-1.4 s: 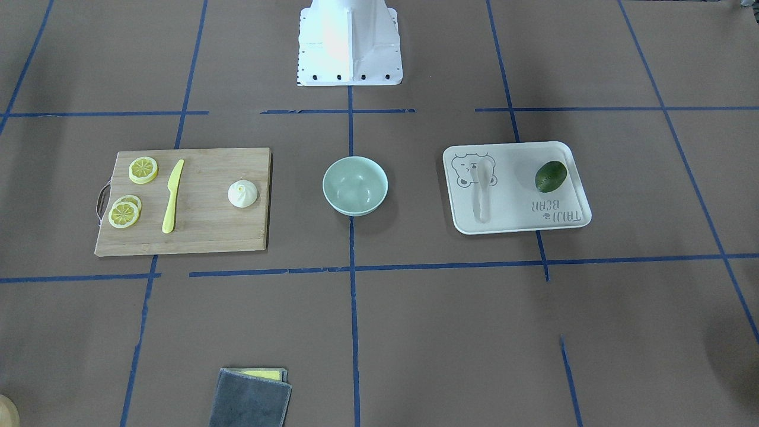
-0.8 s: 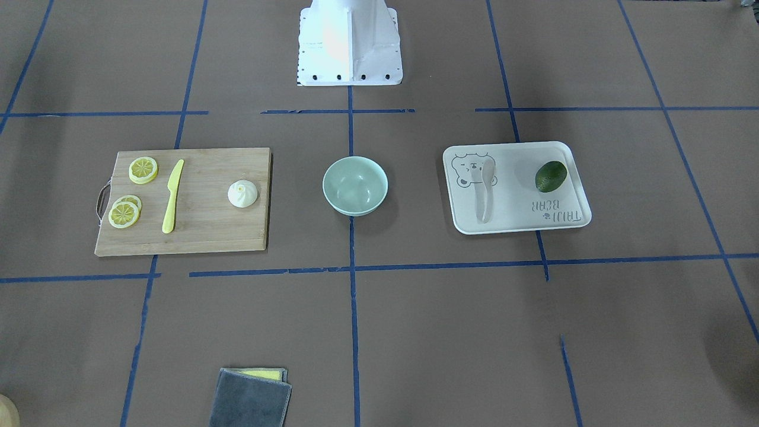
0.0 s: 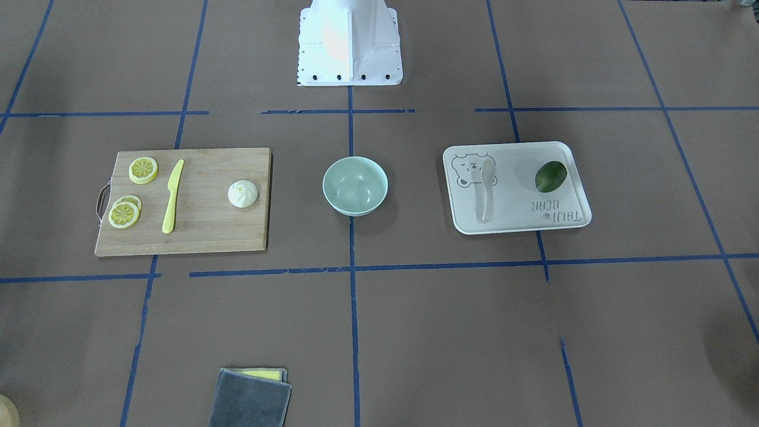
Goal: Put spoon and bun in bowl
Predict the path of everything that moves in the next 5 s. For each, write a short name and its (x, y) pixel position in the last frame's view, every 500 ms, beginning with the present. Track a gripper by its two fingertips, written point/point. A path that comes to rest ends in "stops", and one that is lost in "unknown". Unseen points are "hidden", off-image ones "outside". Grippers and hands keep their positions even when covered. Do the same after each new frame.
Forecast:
white spoon: (485, 189) (485, 189) (485, 189) (485, 189) (485, 189) (485, 189) (485, 189) (485, 189) (475, 189) (457, 191) (437, 192)
robot's left gripper: outside (757, 202)/(702, 175) (620, 200)/(577, 173) (550, 205)/(508, 192) (512, 197)/(472, 191) (507, 201)/(468, 195) (501, 199)/(466, 193) (493, 199)/(472, 196) (487, 199)/(477, 197) (476, 194)/(469, 193) (435, 195)/(428, 197)

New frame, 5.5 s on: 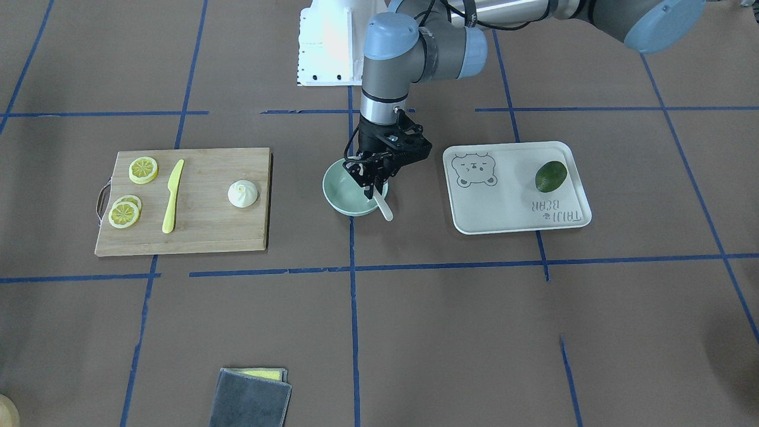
white round bun: (242, 193) (242, 193) (242, 193) (242, 193) (242, 193) (242, 193) (242, 193) (242, 193) (242, 193) (242, 193) (287, 187)
robot's left gripper: (377, 196)/(370, 199) (385, 189)/(358, 196) (452, 178)/(407, 173) (616, 210)/(562, 192) outside/(755, 178) outside outside stops
robot's right gripper: outside outside outside outside outside (82, 170)/(26, 192) (218, 190)/(170, 206) (247, 187)/(208, 200) (254, 192)/(222, 203) (244, 197)/(237, 200) (279, 190)/(275, 191)

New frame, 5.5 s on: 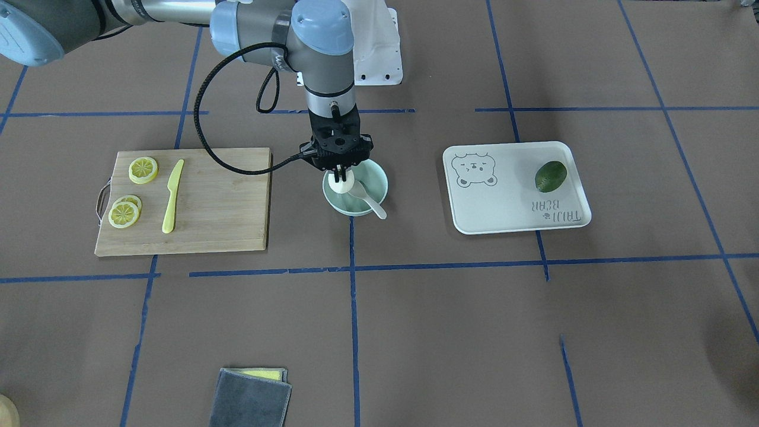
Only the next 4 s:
robot's right gripper: (345, 182)/(341, 183) (367, 176)/(332, 181) (310, 197)/(259, 209) (130, 220)/(70, 245) outside outside outside outside outside

